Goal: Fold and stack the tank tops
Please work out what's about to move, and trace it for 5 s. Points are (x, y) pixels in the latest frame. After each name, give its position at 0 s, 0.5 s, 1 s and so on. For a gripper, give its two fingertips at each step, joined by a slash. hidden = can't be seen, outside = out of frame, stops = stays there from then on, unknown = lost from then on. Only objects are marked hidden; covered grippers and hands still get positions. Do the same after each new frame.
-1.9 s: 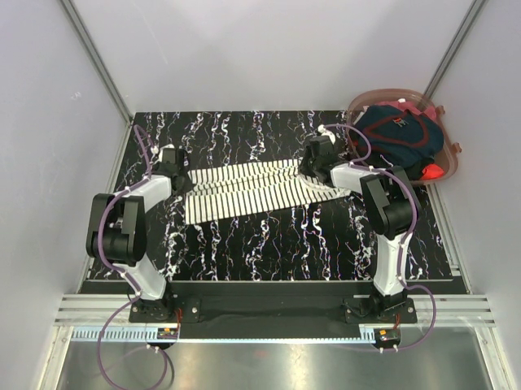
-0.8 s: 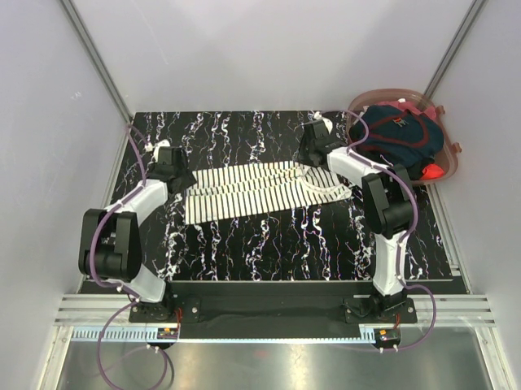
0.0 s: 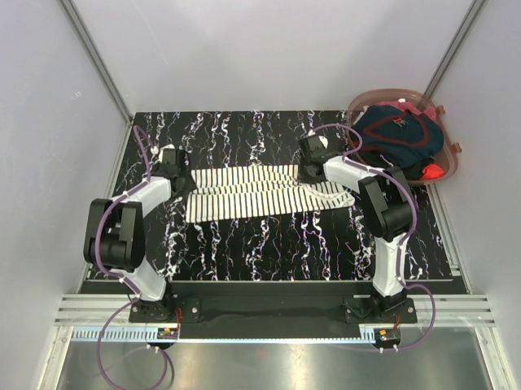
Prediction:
robot's left gripper: (182, 191)/(191, 187) (185, 185)/(195, 181) (192, 186)/(192, 186) (188, 186)/(195, 183) (194, 188)/(195, 187) (190, 178)/(190, 178) (190, 188)/(190, 188) (180, 191)/(193, 185) (178, 186)/(196, 176) (183, 182)/(200, 174) (195, 175)/(198, 174)
robot's right gripper: (303, 181)/(303, 181) (302, 181)/(302, 181) (303, 180)/(303, 180) (304, 178)/(304, 178) (304, 178)/(304, 178) (304, 174)/(304, 174) (304, 185)/(307, 186) (308, 178)/(321, 181) (323, 165)/(336, 171) (330, 164)/(342, 170) (333, 166)/(342, 171)

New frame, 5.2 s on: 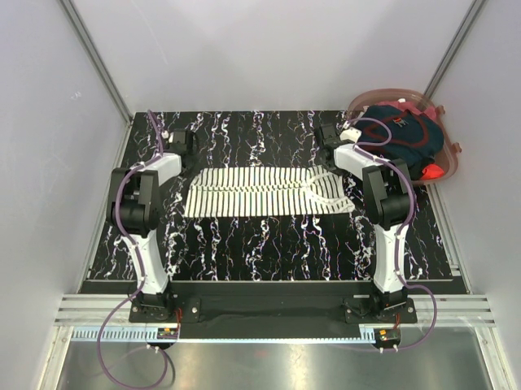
black and white striped tank top: (268, 192) (261, 193) (259, 199) (251, 201) (255, 196) (262, 187) (266, 191) (267, 192) (268, 191) (272, 194) (274, 195)
robot's left gripper: (195, 174)/(195, 174) (185, 181)/(185, 181) (182, 194)/(182, 194) (181, 197)/(181, 197) (194, 200)/(194, 200) (224, 228)/(224, 228) (216, 243)/(237, 234) (227, 229)/(239, 225) (241, 233)/(243, 232) (237, 239)/(249, 236) (237, 244)/(247, 241)
robot's right gripper: (335, 169)/(340, 171) (332, 165)/(341, 170) (308, 164)/(322, 169) (308, 204)/(320, 207) (315, 190)/(315, 190) (298, 151)/(299, 151) (291, 153)/(303, 157) (291, 164)/(298, 167) (293, 161)/(294, 161) (294, 163)/(301, 166) (302, 196)/(311, 198)

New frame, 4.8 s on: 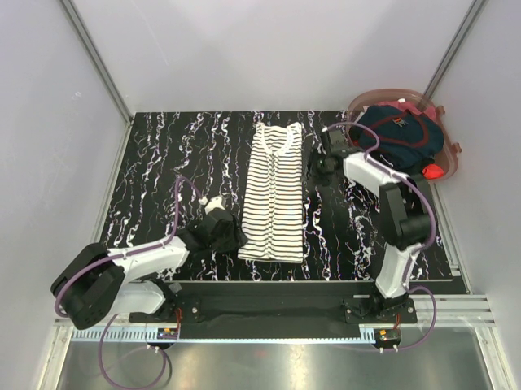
black and white striped tank top: (274, 195) (274, 195) (274, 195) (273, 195) (270, 195) (273, 178) (274, 168) (275, 164) (275, 160) stops
robot's left gripper: (234, 242)/(247, 239) (242, 249)/(246, 248) (240, 254)/(249, 252) (243, 256)/(247, 255) (240, 257)/(240, 257) (242, 220)/(242, 220) (251, 175)/(251, 175) (246, 165)/(246, 165) (250, 159)/(250, 159) (239, 160)/(255, 156) (234, 170)/(250, 165)
robot's right gripper: (301, 180)/(311, 183) (298, 233)/(308, 234) (300, 253)/(308, 255) (301, 259)/(305, 260) (300, 248)/(300, 248) (301, 215)/(301, 215) (300, 174)/(300, 174) (300, 160)/(300, 160) (302, 156)/(302, 156) (296, 150)/(309, 152) (300, 163)/(313, 166)

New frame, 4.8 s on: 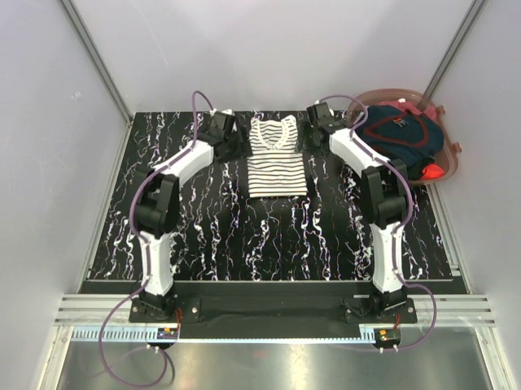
black and white striped tank top: (276, 158) (276, 158) (276, 158) (275, 167) (273, 176) (273, 180) (271, 182) (267, 187) (266, 190) stops
robot's left gripper: (233, 159)/(252, 154) (238, 191)/(254, 187) (248, 191)/(257, 189) (250, 200)/(250, 200) (248, 219)/(248, 219) (246, 221)/(246, 221) (244, 222)/(244, 222) (241, 229)/(241, 229) (239, 231)/(239, 231) (239, 234)/(239, 234) (238, 236)/(238, 236)
robot's right gripper: (298, 153)/(314, 156) (301, 181)/(311, 183) (302, 189)/(306, 190) (305, 197)/(305, 197) (304, 200)/(309, 202) (258, 182)/(258, 182) (247, 184)/(247, 184) (247, 175)/(248, 175) (263, 177)/(275, 180) (289, 227)/(299, 229) (295, 231)/(295, 231)

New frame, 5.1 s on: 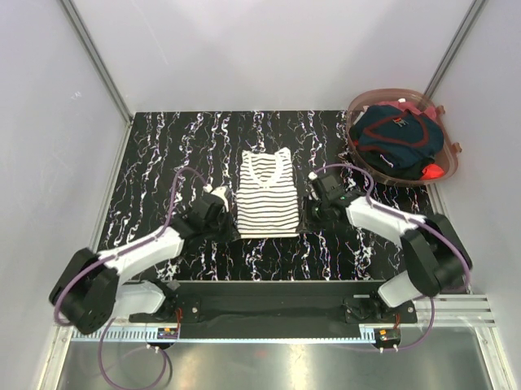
black and white striped tank top: (267, 196) (272, 204) (274, 204) (274, 199) (274, 195) (270, 181) (266, 173) (271, 191) (278, 210) (283, 212) (284, 205)
robot's left gripper: (240, 235)/(240, 235) (243, 241)/(243, 241) (254, 240)/(254, 240) (258, 231)/(258, 231) (247, 202)/(247, 202) (239, 184)/(239, 184) (241, 179)/(241, 179) (261, 217)/(261, 217) (271, 239)/(271, 239) (272, 232)/(272, 232) (262, 211)/(262, 211)
robot's right gripper: (298, 231)/(298, 231) (307, 231)/(307, 231) (312, 221)/(312, 221) (312, 208)/(312, 208) (304, 180)/(304, 180) (291, 159)/(291, 159) (293, 162)/(293, 162) (308, 196)/(308, 196) (318, 202)/(318, 202) (316, 194)/(316, 194) (307, 176)/(307, 176)

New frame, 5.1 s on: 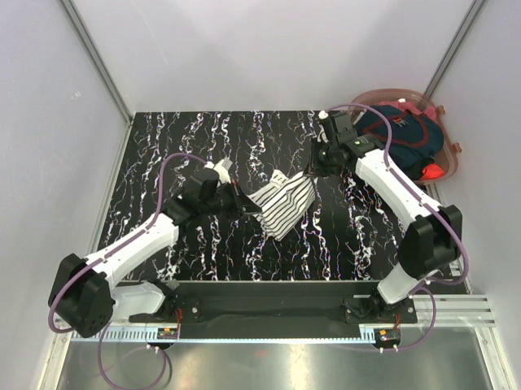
black and white striped tank top: (283, 203) (275, 188) (270, 187) (265, 186) (264, 188) (259, 198) (257, 201) (258, 200) (264, 196) (269, 193) (269, 193)
robot's left gripper: (261, 209)/(261, 209) (245, 190)/(245, 190) (220, 191)/(231, 175) (229, 192)/(239, 183) (227, 190)/(233, 185) (220, 187)/(226, 183) (219, 185)/(227, 181) (224, 182)/(228, 180) (223, 183)/(227, 181) (222, 188)/(236, 182) (237, 194)/(244, 192)
robot's right gripper: (305, 174)/(305, 174) (289, 153)/(289, 153) (266, 144)/(282, 147) (287, 160)/(300, 161) (293, 178)/(295, 178) (283, 200)/(294, 200) (274, 178)/(282, 178) (279, 177)/(279, 177) (290, 173)/(290, 173) (290, 176)/(301, 179) (294, 168)/(306, 171)

